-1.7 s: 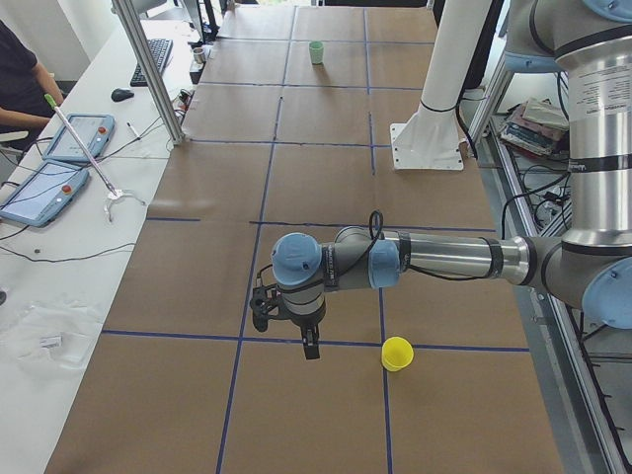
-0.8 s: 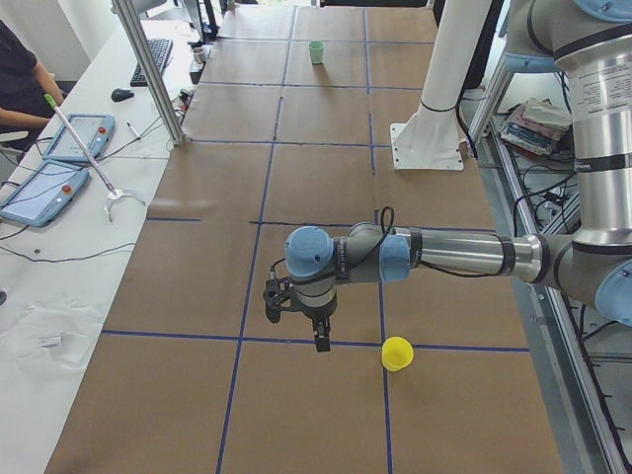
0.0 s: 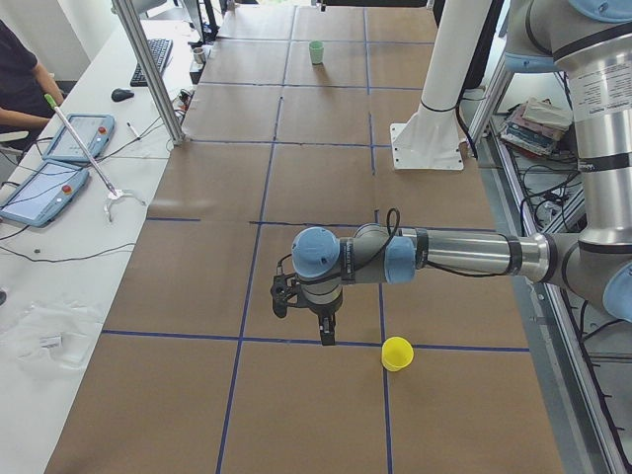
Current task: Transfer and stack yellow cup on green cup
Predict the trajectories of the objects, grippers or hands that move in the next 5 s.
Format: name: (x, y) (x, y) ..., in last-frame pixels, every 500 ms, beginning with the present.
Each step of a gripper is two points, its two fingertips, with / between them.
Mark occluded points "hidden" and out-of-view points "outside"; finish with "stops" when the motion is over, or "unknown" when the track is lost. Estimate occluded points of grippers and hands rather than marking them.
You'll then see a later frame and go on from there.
robot's left gripper: (330, 338)/(328, 303) (339, 348)/(339, 313) (362, 366)/(362, 330) (370, 366)/(374, 332) (361, 351)/(360, 321) (356, 338)/(344, 314) (355, 333)/(334, 318) (370, 321)/(341, 318) (379, 313)/(349, 320) (387, 324)/(357, 335) (400, 331)/(370, 343)

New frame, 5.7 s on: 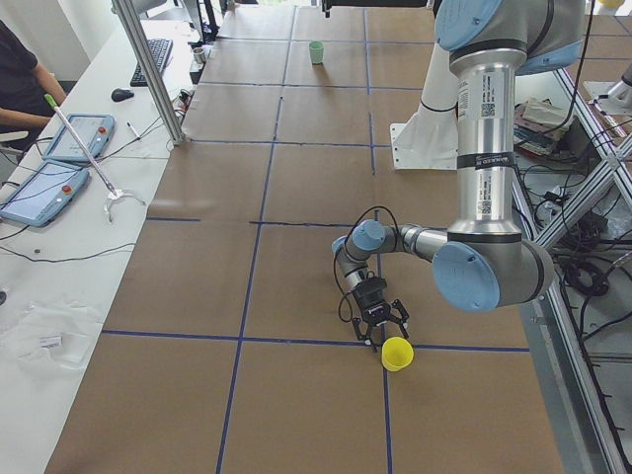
yellow cup: (397, 354) (397, 355) (398, 357) (395, 357) (376, 351) (338, 330) (303, 285) (268, 240) (251, 197) (269, 157) (289, 129)
robot's left gripper: (406, 340)/(378, 353) (413, 355)/(384, 369) (414, 365)/(387, 378) (413, 366)/(391, 376) (395, 369)/(371, 374) (342, 352)/(318, 349) (281, 310)/(264, 299) (253, 261)/(245, 246) (242, 202)/(242, 191) (264, 164)/(271, 153) (292, 131)/(303, 123)
robot's right gripper: (326, 19)/(323, 13) (326, 19)/(323, 14) (326, 19)/(323, 14) (325, 19)/(322, 13) (324, 18)/(321, 12) (324, 19)/(320, 14) (321, 22)/(317, 17) (314, 27)/(307, 23) (303, 42)/(298, 37) (299, 61)/(296, 56) (301, 76)/(299, 71)

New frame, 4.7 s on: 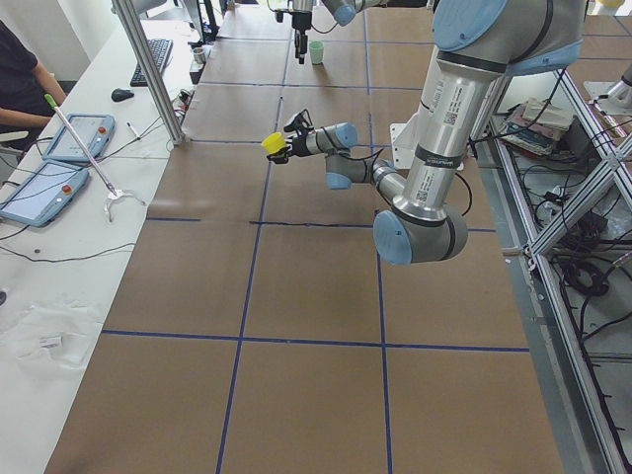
yellow cup: (275, 143) (296, 122) (310, 113) (321, 110) (332, 107) (336, 105) (337, 105) stops
robot's left gripper: (273, 152)/(282, 142) (298, 125)/(310, 117) (311, 120)/(323, 112) (323, 119)/(336, 112) (328, 117)/(341, 110) (329, 116)/(341, 109) (329, 114)/(342, 107) (331, 111)/(344, 104) stops
robot's right gripper: (299, 67)/(296, 61) (302, 79)/(301, 74) (305, 86)/(305, 82) (316, 91)/(315, 87) (325, 97)/(323, 93) (332, 100)/(330, 96) (334, 103)/(332, 99) stops

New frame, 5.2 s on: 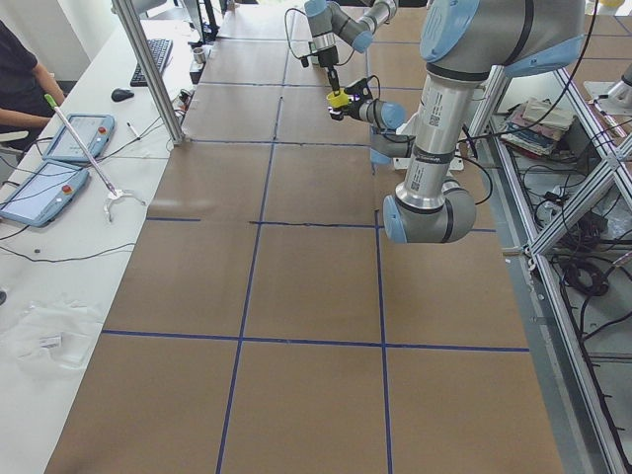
yellow cup: (339, 101) (317, 87) (300, 70) (294, 49) (301, 41) (308, 32) (311, 31) (313, 34) (314, 37) (316, 45) (316, 48)
robot's left gripper: (330, 110)/(345, 101) (330, 109)/(345, 100) (327, 107)/(343, 96) (319, 113)/(334, 99) (302, 131)/(314, 115) (282, 155)/(289, 136) (275, 168)/(281, 148) (275, 168)/(280, 149) (275, 168)/(280, 148) (271, 175)/(277, 155) (252, 212)/(262, 192)
robot's right gripper: (336, 98)/(336, 98) (313, 83)/(313, 83) (296, 65)/(297, 65) (296, 44)/(296, 44) (304, 25)/(304, 25) (310, 25)/(310, 25) (311, 28)/(311, 27) (312, 30)/(312, 30) (314, 32)/(314, 31) (312, 34)/(316, 27) (309, 28)/(312, 19)

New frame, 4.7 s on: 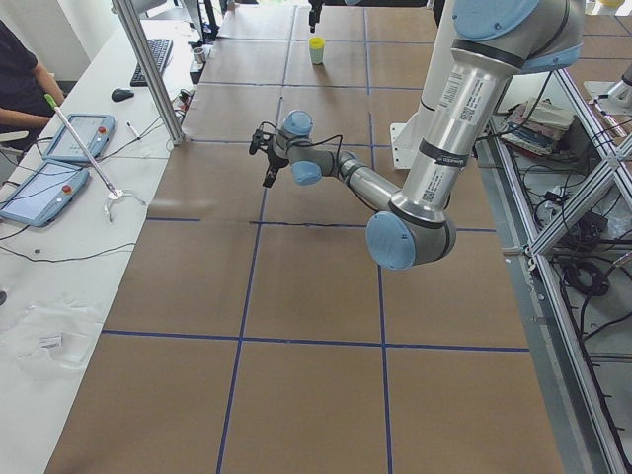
robot's left gripper: (266, 184)/(273, 165) (241, 226)/(253, 205) (203, 275)/(221, 251) (204, 306)/(222, 275) (260, 336)/(270, 300) (285, 331)/(288, 294) (288, 330)/(292, 295) (294, 335)/(299, 301) (296, 340)/(300, 305) (301, 326)/(306, 291) (302, 323)/(307, 288)
robot's right gripper: (311, 33)/(316, 24) (308, 24)/(310, 15) (301, 13)/(302, 5) (298, 11)/(297, 3) (301, 10)/(300, 3) (305, 9)/(304, 3) (311, 10)/(310, 3) (318, 9)/(316, 1) stops

